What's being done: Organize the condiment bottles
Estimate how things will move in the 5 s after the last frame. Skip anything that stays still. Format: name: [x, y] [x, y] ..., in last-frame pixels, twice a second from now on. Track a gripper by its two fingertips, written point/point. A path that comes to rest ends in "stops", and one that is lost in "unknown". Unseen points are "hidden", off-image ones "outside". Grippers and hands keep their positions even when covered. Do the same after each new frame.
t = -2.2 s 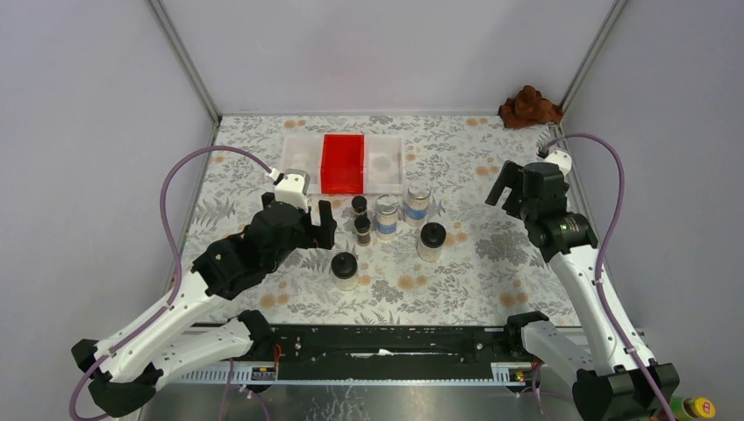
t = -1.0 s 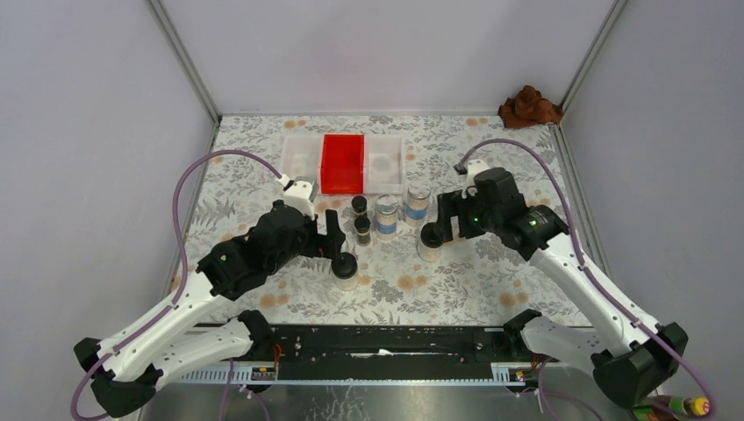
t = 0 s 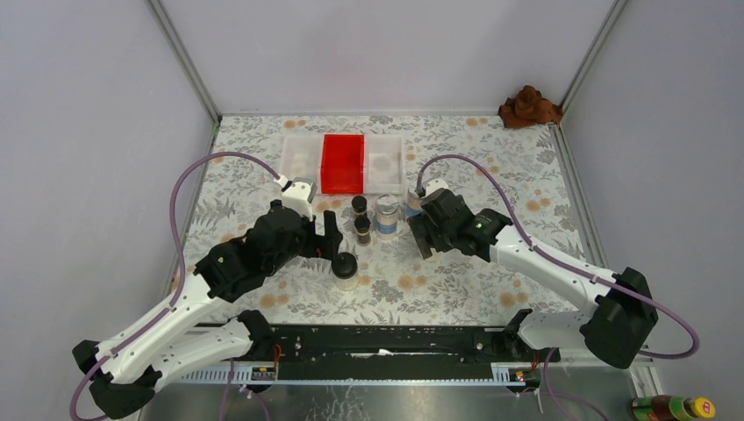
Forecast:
clear bottle with black cap: [431, 241] [431, 241] [431, 241] [431, 241] [432, 241] [431, 228] [421, 201] [394, 183] [361, 164] [341, 150] [341, 144]
left gripper: [276, 201]/[329, 212] [276, 201]/[330, 212] [277, 200]/[332, 213] [279, 200]/[333, 213] [279, 198]/[333, 211] [275, 195]/[330, 204] [268, 194]/[325, 196] [262, 195]/[319, 192] [252, 199]/[309, 192] [241, 207]/[297, 197] [243, 210]/[297, 200]
right gripper: [424, 257]/[459, 243] [421, 254]/[456, 241] [419, 251]/[453, 239] [419, 249]/[449, 238] [423, 246]/[447, 237] [423, 235]/[447, 226] [416, 210]/[440, 200] [388, 187]/[413, 178] [354, 167]/[378, 157] [334, 156]/[357, 147] [335, 151]/[356, 142]

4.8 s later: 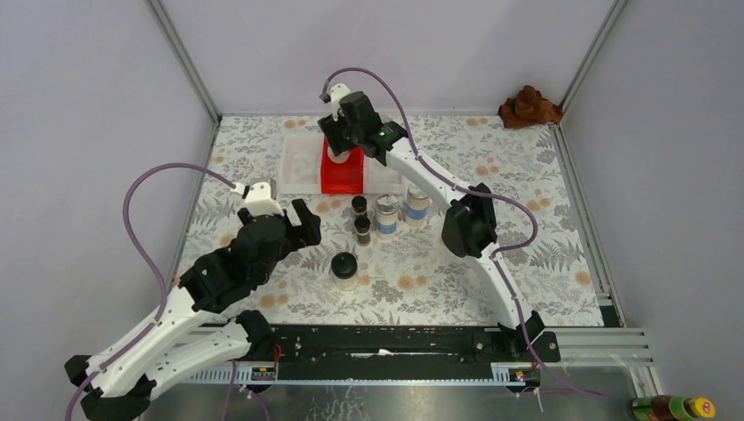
left gripper: [243, 210]/[298, 200] [242, 209]/[295, 200] [245, 211]/[299, 202] [249, 212]/[302, 204] [252, 213]/[305, 206] [266, 214]/[317, 211] [281, 216]/[330, 217] [295, 218]/[343, 224] [308, 222]/[357, 236] [313, 223]/[365, 238] [322, 222]/[373, 240]
right gripper: [331, 151]/[353, 142] [342, 150]/[363, 142] [339, 151]/[362, 142] [337, 152]/[362, 143] [335, 153]/[362, 143] [361, 162]/[397, 151] [388, 170]/[433, 159] [414, 177]/[465, 167] [427, 182]/[479, 175] [429, 185]/[482, 178] [431, 185]/[485, 179]

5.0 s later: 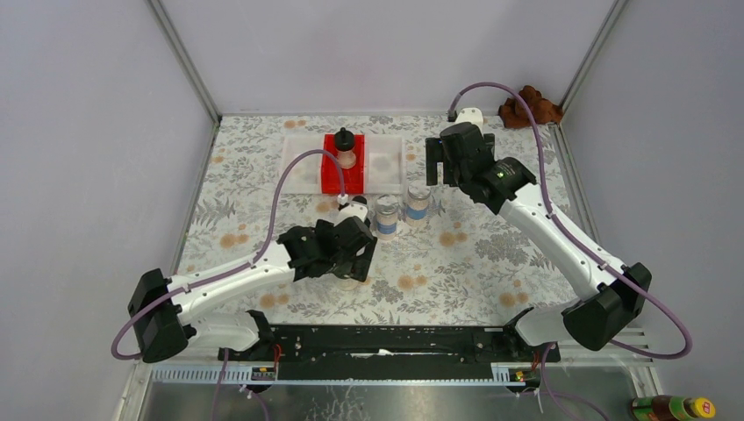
clear bottle with black cap: [344, 270] [344, 270] [344, 270] [344, 270] [346, 269] [340, 263] [317, 238] [311, 205] [337, 167] [344, 166] [343, 165]
left gripper: [322, 222]/[373, 240] [324, 223]/[374, 242] [326, 225]/[373, 242] [328, 226]/[372, 243] [331, 228]/[369, 242] [324, 222]/[363, 233] [302, 194]/[343, 202] [284, 165]/[326, 170] [320, 148]/[352, 156] [330, 151]/[358, 156] [330, 152]/[357, 156]

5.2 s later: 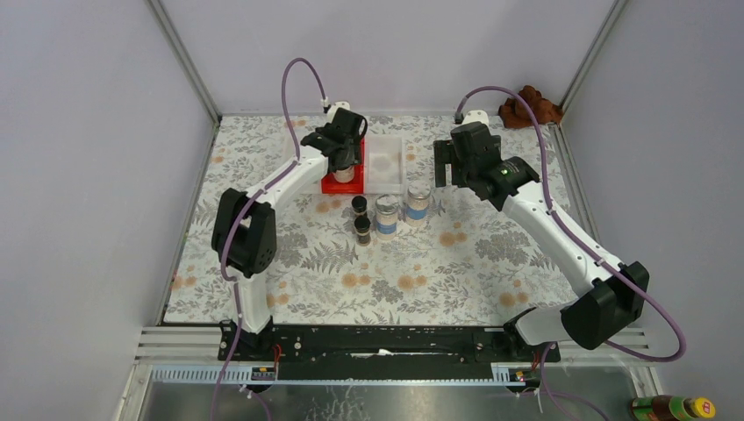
left gripper: [330, 152]/[357, 156] [331, 153]/[358, 157] [330, 153]/[357, 157] [329, 153]/[358, 157] [328, 152]/[359, 156] [326, 151]/[360, 156] [323, 150]/[363, 156] [315, 143]/[360, 151] [299, 130]/[349, 138] [296, 143]/[349, 143] [295, 152]/[348, 150]
right gripper: [439, 186]/[492, 180] [439, 186]/[492, 180] [439, 186]/[491, 180] [439, 187]/[491, 181] [439, 187]/[491, 181] [439, 187]/[491, 181] [439, 187]/[491, 181] [437, 186]/[489, 180] [429, 184]/[478, 179] [417, 188]/[463, 182] [409, 194]/[452, 186]

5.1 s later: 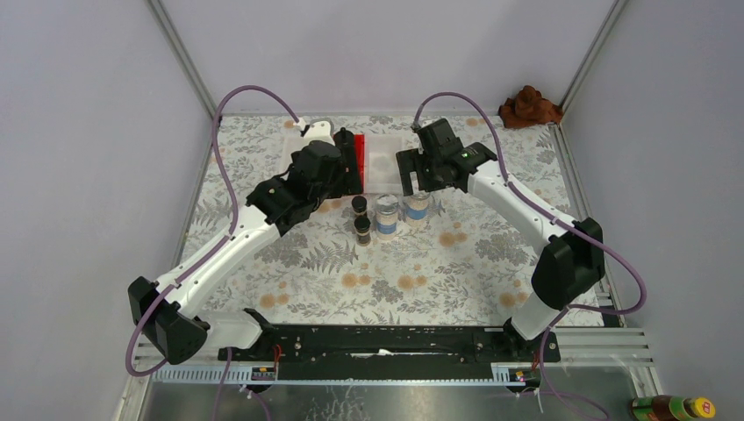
silver-lidded jar with blue label: [417, 205] [417, 205] [417, 205] [418, 204] [419, 204] [414, 181] [406, 150] [392, 143] stops
left gripper: [295, 155]/[348, 152] [293, 157]/[346, 155] [291, 158]/[345, 157] [289, 159]/[344, 158] [289, 159]/[344, 158] [289, 159]/[344, 158] [289, 159]/[344, 158] [288, 160]/[343, 158] [285, 162]/[340, 160] [280, 166]/[336, 164] [280, 166]/[337, 164]
right gripper: [407, 195]/[449, 187] [407, 197]/[444, 190] [408, 199]/[438, 193] [409, 200]/[435, 194] [410, 199]/[434, 194] [407, 179]/[430, 173] [401, 152]/[425, 147] [385, 145]/[409, 139] [376, 140]/[399, 136] [378, 142]/[403, 137] [375, 141]/[409, 135]

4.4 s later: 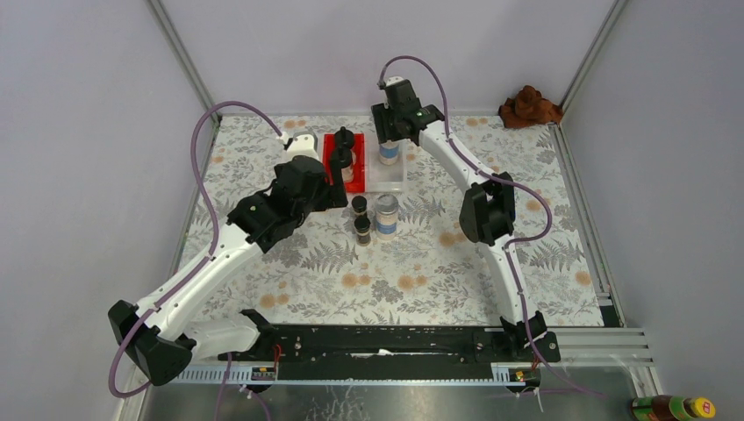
right gripper: [379, 142]/[402, 137] [375, 141]/[408, 135] [374, 137]/[411, 131] [386, 154]/[424, 145] [398, 187]/[437, 174] [393, 206]/[432, 191] [388, 217]/[426, 201] [384, 221]/[418, 206] [380, 221]/[410, 208] [379, 219]/[404, 208] [381, 216]/[404, 206]

